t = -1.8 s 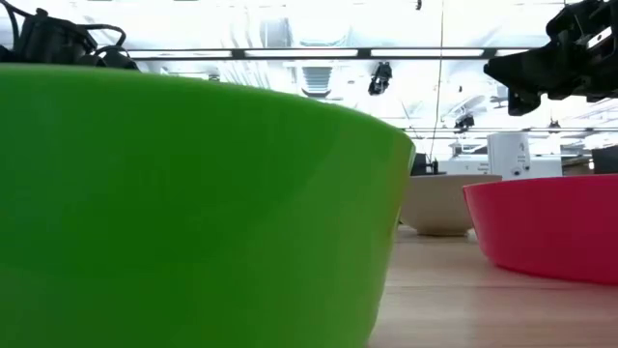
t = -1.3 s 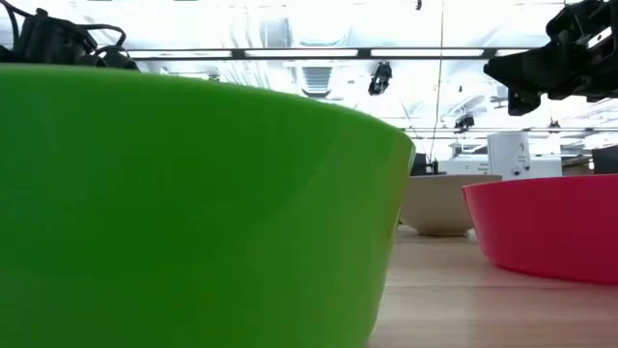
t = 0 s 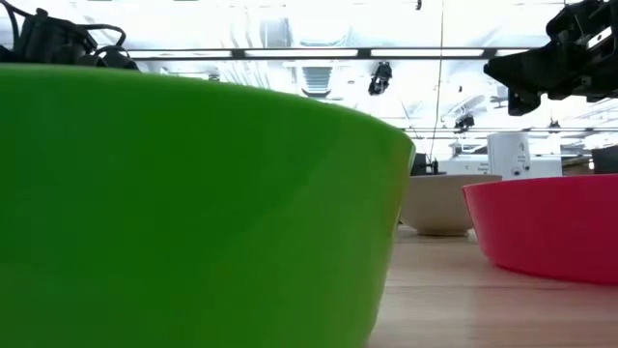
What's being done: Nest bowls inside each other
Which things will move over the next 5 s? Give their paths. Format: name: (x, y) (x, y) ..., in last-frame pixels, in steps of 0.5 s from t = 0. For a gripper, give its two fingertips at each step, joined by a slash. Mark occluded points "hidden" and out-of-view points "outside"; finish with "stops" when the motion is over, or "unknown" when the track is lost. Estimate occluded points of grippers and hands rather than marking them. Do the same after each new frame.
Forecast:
robot's left gripper: (184, 127)/(182, 122) (184, 127)/(182, 122) (184, 127)/(182, 122) (188, 113)/(186, 109) (193, 102)/(191, 97) (194, 73)/(193, 67) (204, 83)/(204, 77) (222, 99)/(224, 94) (211, 104)/(214, 98) (209, 101)/(211, 94) (218, 120)/(222, 113)

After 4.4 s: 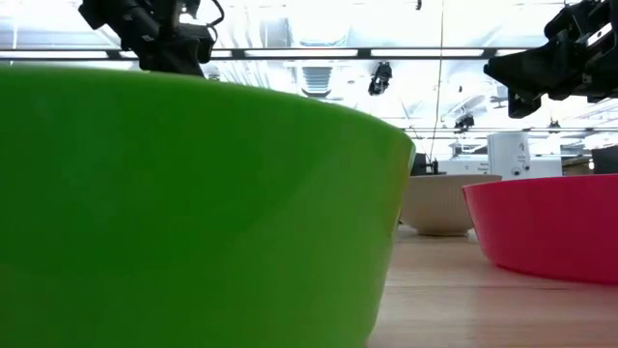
robot's left gripper: (207, 100)/(209, 92) (215, 119)/(218, 112) (202, 145)/(206, 138) (195, 157)/(200, 151) (192, 166)/(197, 160) (197, 165)/(203, 159) (180, 178)/(196, 165) (189, 178)/(205, 164) (184, 189)/(198, 176) (181, 198)/(195, 185) (182, 198)/(197, 185)

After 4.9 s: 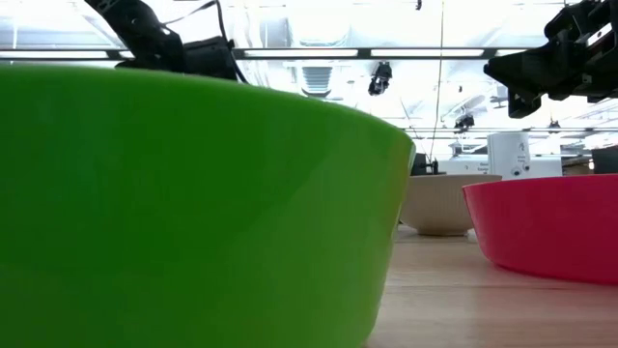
green plastic bowl: hidden hidden hidden hidden hidden hidden (308, 110) (326, 113) (315, 113) (315, 111) (320, 107)
robot's left gripper: (179, 199)/(194, 186) (185, 197)/(197, 185) (185, 199)/(188, 196) (191, 196)/(191, 195) (208, 172)/(208, 172) (247, 129)/(247, 128) (282, 116)/(282, 116) (305, 118)/(305, 117) (290, 116)/(290, 115) (293, 114)/(293, 114) (296, 110)/(296, 110)

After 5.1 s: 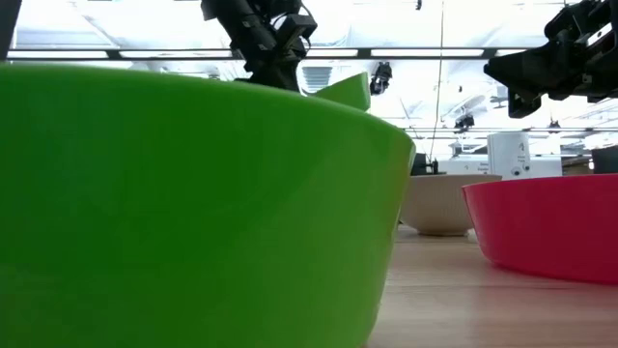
green plastic bowl: (321, 106) hidden hidden hidden (289, 115) (296, 109) (296, 110) (296, 111) (295, 114) stops
robot's left gripper: (298, 107)/(299, 107) (286, 119)/(286, 119) (262, 127)/(262, 127) (259, 126)/(259, 126) (264, 123)/(264, 123) (271, 121)/(272, 120) (273, 121)/(273, 121) (273, 122)/(273, 121) (270, 126)/(270, 126) stops
robot's right gripper: (488, 65)/(484, 69) (488, 65)/(484, 69) (488, 65)/(484, 69) (488, 65)/(484, 69) (488, 65)/(484, 69) (488, 65)/(484, 69) (488, 66)/(484, 69) (488, 66)/(484, 69) (488, 65)/(484, 69) (489, 50)/(485, 57) (477, 65)/(475, 72)

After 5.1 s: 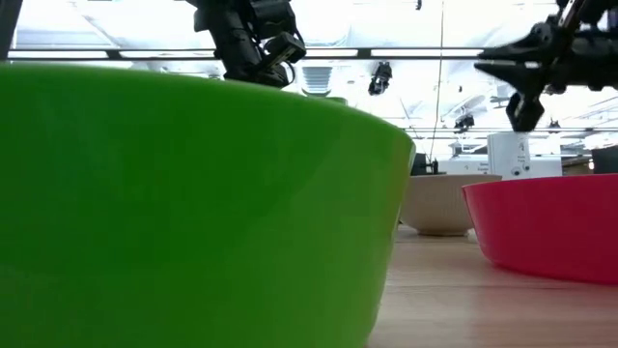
robot's right gripper: (475, 56)/(473, 62) (446, 32)/(446, 38) (410, 57)/(412, 61) (362, 60)/(364, 63) (342, 67)/(345, 71) (340, 77)/(344, 81) (346, 79)/(351, 82) (338, 33)/(342, 36) (368, 73)/(373, 75) (348, 85)/(353, 87) (354, 96)/(359, 98)

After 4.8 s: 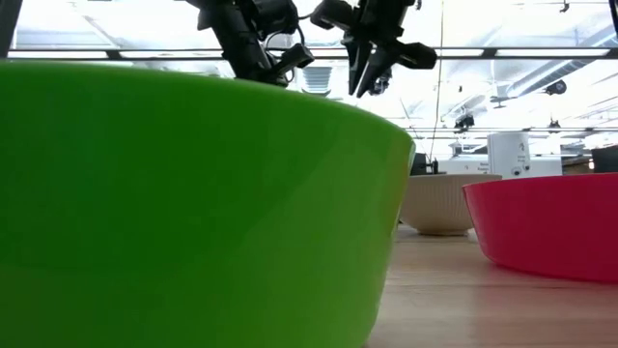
green plastic bowl: hidden hidden (313, 123) (319, 119) (323, 117) (328, 112) (334, 104) (331, 104) (330, 104) (334, 102) (336, 104)
robot's left gripper: (281, 129)/(281, 129) (280, 129)/(280, 129) (289, 124)/(289, 124) (297, 119)/(297, 118) (297, 118)/(297, 118) (309, 110)/(310, 109) (306, 103)/(307, 103) (303, 106)/(303, 106) (304, 106)/(304, 106) (307, 104)/(307, 104) (311, 101)/(311, 100)
robot's right gripper: (353, 94)/(358, 96) (352, 82)/(357, 84) (349, 79)/(353, 81) (353, 79)/(357, 81) (369, 83)/(373, 85) (368, 83)/(372, 84) (370, 74)/(374, 75) (368, 69)/(373, 71) (366, 64)/(370, 66) (370, 72)/(374, 73) (377, 86)/(381, 88)

